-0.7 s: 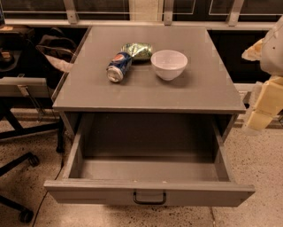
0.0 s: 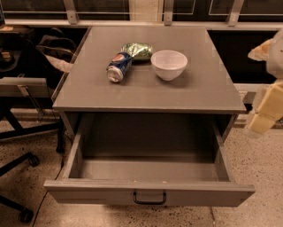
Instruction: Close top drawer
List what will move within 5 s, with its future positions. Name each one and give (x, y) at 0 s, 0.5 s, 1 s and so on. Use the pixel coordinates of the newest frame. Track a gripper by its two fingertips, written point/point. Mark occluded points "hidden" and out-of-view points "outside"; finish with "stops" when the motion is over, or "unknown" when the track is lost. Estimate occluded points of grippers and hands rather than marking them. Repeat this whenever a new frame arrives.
robot gripper with tan fingers: (249, 55)/(251, 135) (269, 63)/(251, 149) (272, 74)/(249, 147) (265, 90)/(249, 134) (255, 109)/(253, 114) (242, 115)/(243, 119) (236, 123)/(237, 129) (237, 133)/(238, 141) (246, 142)/(245, 150) (249, 148)/(247, 156) (246, 151)/(244, 159)

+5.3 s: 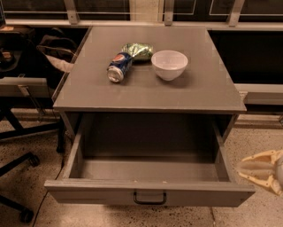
grey drawer with black handle: (149, 160) (149, 160) (149, 160) (149, 160) (149, 159) (149, 156) (149, 153) (149, 142) (149, 141) (149, 136) (149, 133)
robot gripper with tan fingers: (237, 164)/(236, 171) (233, 184)/(233, 190) (233, 200)/(233, 204) (230, 206)/(230, 211) (226, 203)/(226, 209) (221, 197)/(221, 202) (217, 191)/(216, 195) (209, 177)/(208, 182) (204, 169)/(203, 173) (204, 165)/(204, 169) (203, 160)/(203, 164)

